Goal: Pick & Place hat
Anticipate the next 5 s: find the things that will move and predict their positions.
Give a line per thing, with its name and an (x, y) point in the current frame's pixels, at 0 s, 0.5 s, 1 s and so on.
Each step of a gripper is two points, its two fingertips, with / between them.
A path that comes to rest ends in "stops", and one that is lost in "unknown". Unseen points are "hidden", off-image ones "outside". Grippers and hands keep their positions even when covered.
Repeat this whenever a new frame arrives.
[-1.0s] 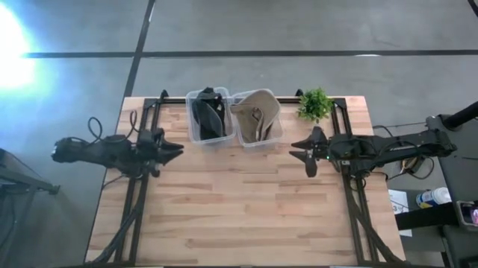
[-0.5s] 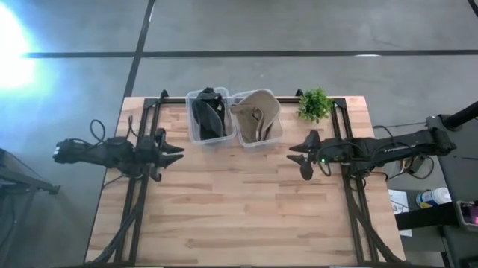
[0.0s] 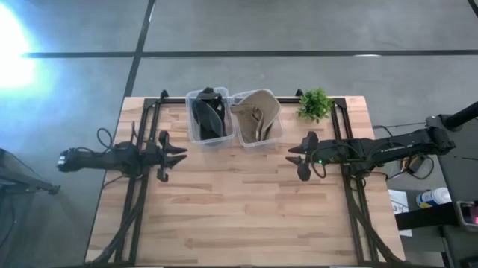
robot's right gripper: (285, 158)/(287, 152) (285, 158)/(287, 152) (285, 158)/(287, 152) (286, 158)/(287, 152) (302, 156)/(301, 149) (306, 161)/(305, 154) (302, 166)/(301, 159) stops

